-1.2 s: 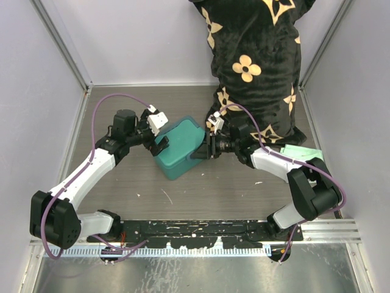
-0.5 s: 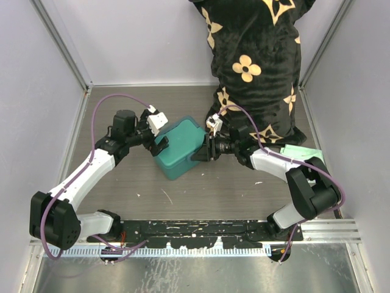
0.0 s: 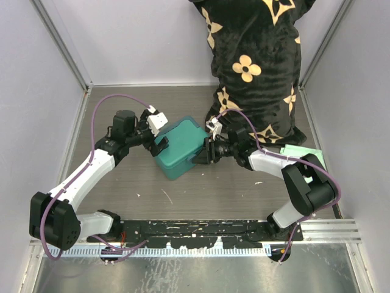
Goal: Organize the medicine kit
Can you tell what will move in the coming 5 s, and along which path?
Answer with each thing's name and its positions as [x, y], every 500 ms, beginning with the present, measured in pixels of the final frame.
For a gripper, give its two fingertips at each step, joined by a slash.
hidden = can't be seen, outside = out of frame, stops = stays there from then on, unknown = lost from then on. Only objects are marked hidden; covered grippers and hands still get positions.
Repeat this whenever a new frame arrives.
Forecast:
teal medicine box: [180, 148] [180, 148] [179, 146] [179, 146] [179, 146] [178, 145] [180, 142] [182, 140] stops
left gripper: [167, 140]/[155, 115] [167, 141]/[155, 115] [166, 142]/[155, 116] [158, 147]/[146, 117] [152, 158]/[140, 127] [158, 151]/[145, 127] [159, 141]/[146, 121] [153, 133]/[138, 113] [152, 130]/[136, 112] [154, 130]/[139, 113] [150, 126]/[134, 111]
right gripper: [193, 161]/[200, 144] [192, 161]/[200, 145] [193, 158]/[200, 143] [201, 152]/[204, 135] [206, 147]/[206, 128] [204, 157]/[202, 139] [203, 162]/[201, 146] [206, 150]/[207, 133] [204, 142]/[208, 125] [205, 145]/[207, 128] [210, 143]/[209, 127]

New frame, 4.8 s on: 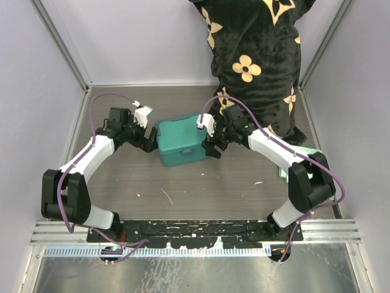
left gripper: [155, 130]/[141, 114] [142, 119]/[123, 108] [129, 114]/[104, 105] [122, 121]/[88, 108] [124, 123]/[88, 109] [124, 127]/[87, 112] [124, 129]/[88, 113] [124, 133]/[87, 116] stops
right gripper: [205, 147]/[207, 129] [219, 137]/[213, 122] [234, 129]/[225, 115] [248, 130]/[245, 113] [251, 135]/[250, 116] [259, 136]/[258, 119] [261, 140]/[262, 123] [263, 145]/[264, 127] [264, 150]/[266, 131] stops

